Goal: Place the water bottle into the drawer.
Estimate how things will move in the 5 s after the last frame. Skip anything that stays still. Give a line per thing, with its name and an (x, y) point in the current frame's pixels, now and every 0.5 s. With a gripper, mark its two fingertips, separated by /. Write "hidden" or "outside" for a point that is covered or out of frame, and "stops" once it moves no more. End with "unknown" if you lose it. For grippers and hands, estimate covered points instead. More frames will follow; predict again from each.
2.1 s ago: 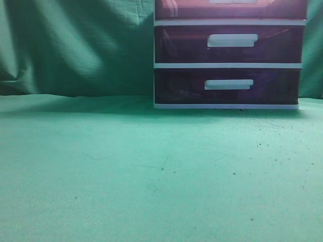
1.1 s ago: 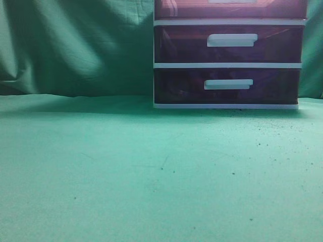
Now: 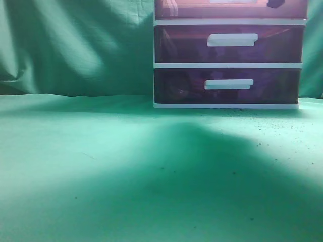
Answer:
translucent purple drawer with white handle: (231, 8) (231, 8) (233, 7) (237, 5) stops
clear water bottle: hidden hidden hidden hidden hidden hidden hidden (170, 4) (178, 5) (190, 4) (252, 4)
dark robot gripper: (247, 0)/(272, 7) (233, 6)/(264, 20) (234, 1)/(263, 18) outside outside outside outside outside outside outside outside

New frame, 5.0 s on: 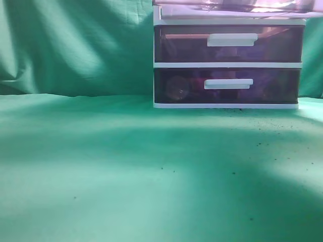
translucent purple drawer with white handle: (237, 5) (237, 6) (237, 7) (232, 8) stops
clear water bottle: (252, 4) (248, 5) (232, 6) (222, 8) (217, 10) stops
dark robot gripper: outside outside (251, 0)/(279, 7) (238, 0)/(263, 14) (238, 0)/(263, 14) outside outside outside outside outside outside

